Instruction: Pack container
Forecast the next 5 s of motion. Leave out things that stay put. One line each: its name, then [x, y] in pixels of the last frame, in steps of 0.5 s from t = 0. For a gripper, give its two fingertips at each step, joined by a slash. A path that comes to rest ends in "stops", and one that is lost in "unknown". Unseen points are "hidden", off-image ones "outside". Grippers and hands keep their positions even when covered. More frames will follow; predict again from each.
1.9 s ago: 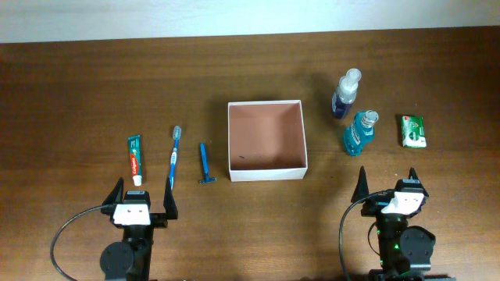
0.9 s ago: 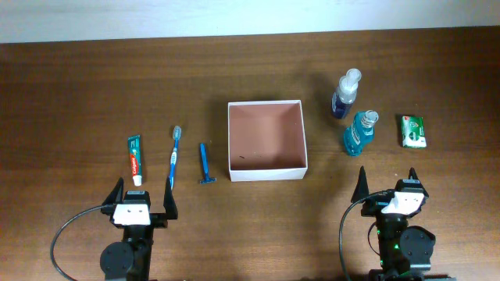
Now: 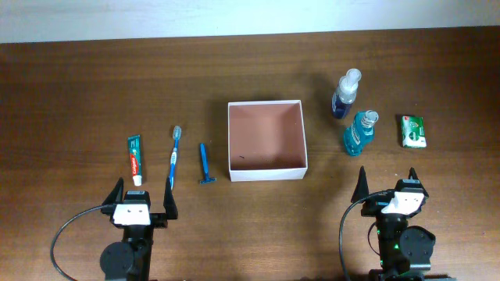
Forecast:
robot's left gripper: [124, 179]/[166, 179] [127, 178]/[170, 179] [160, 171]/[200, 193] [155, 165]/[196, 190] [158, 142]/[195, 155] [166, 157]/[201, 158] [157, 154]/[193, 153] [157, 155]/[193, 154] [159, 155]/[194, 153] [160, 162]/[194, 161] [160, 164]/[193, 163]

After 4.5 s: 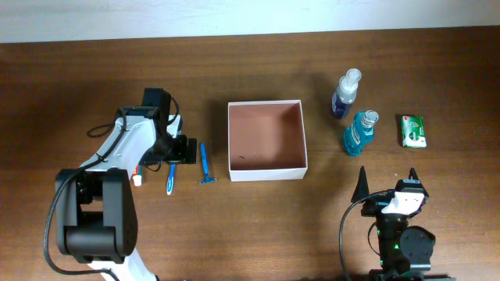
blue and white toothbrush: [173, 160] [173, 160] [173, 160] [173, 160] [173, 160] [173, 160] [173, 160] [174, 151] [174, 141] [190, 124] [249, 116]
robot's left gripper: [160, 162]/[193, 161] [160, 164]/[193, 164] [159, 165]/[193, 164] [159, 165]/[192, 164] [161, 166]/[190, 165] [161, 167]/[189, 167] [161, 169]/[189, 168] [170, 170]/[177, 170] [173, 173]/[173, 173] [185, 128]/[186, 128] [254, 129]/[255, 130]

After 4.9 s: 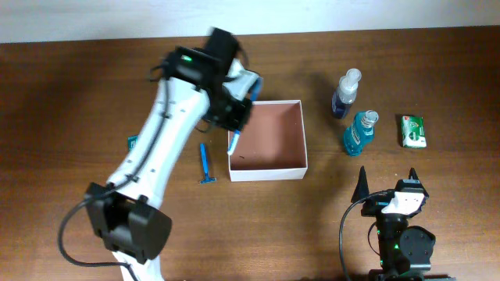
blue and white toothbrush: [245, 116] [263, 116] [262, 123] [260, 131] [258, 135] [255, 136] [254, 134] [253, 137] [253, 138] [254, 142] [253, 145]
robot's left gripper: [244, 126]/[245, 126] [259, 124]/[260, 124] [259, 137]/[260, 137] [255, 140]/[256, 141] [253, 144]/[253, 144] [249, 142]/[250, 142] [249, 141]/[250, 142] [249, 146]/[249, 146] [249, 146]/[251, 146] [249, 150]/[251, 150] [247, 150]/[253, 153]

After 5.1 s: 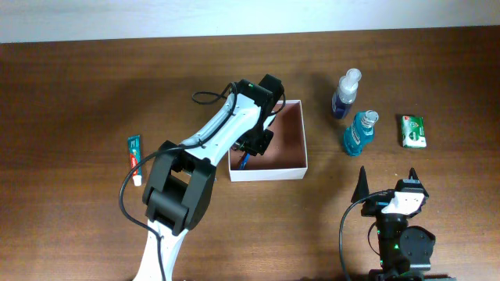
robot's left gripper: [247, 149]/[253, 152] [256, 114]/[267, 119] [209, 91]/[248, 101] [177, 101]/[214, 103] [160, 123]/[198, 120] [156, 141]/[196, 138] [168, 158]/[205, 153] [180, 163]/[215, 159] [182, 161]/[217, 155] [184, 164]/[218, 159] [184, 167]/[218, 162]

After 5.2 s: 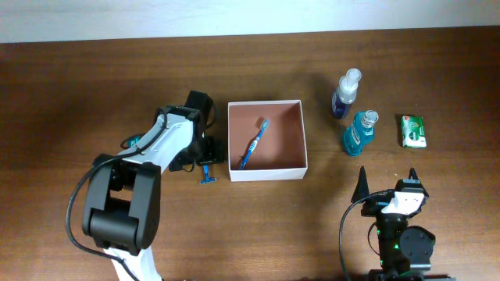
blue disposable razor: [205, 163] [205, 163] [201, 164] [206, 154] [237, 123] [249, 124] [257, 125] [256, 130] [254, 135] [248, 139] [245, 139]
robot's left gripper: [184, 167]/[218, 162] [188, 168]/[215, 163] [200, 166]/[202, 166] [198, 150]/[200, 150] [238, 122]/[240, 123] [258, 111]/[260, 112] [258, 125]/[260, 126] [257, 129]/[258, 130] [256, 135]/[257, 136] [253, 134]/[257, 136] [252, 131]/[258, 133]

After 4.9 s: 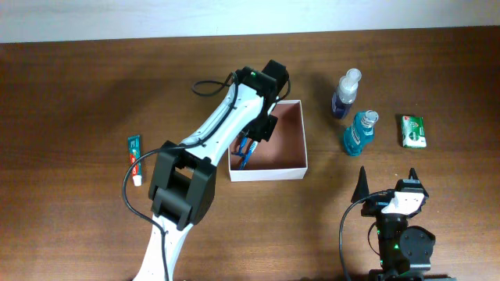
small toothpaste tube: [135, 160] [135, 160] [135, 160] [135, 160] [135, 160] [135, 160] [135, 160] [135, 160] [135, 160] [138, 152] [143, 140]
robot's left gripper: [251, 136]/[256, 138] [247, 106]/[269, 114] [171, 80]/[215, 85] [105, 143]/[147, 133] [104, 151]/[143, 138] [104, 144]/[142, 135] [118, 162]/[152, 154] [126, 164]/[152, 158] [129, 164]/[153, 158] [132, 164]/[150, 159] [140, 164]/[143, 163]

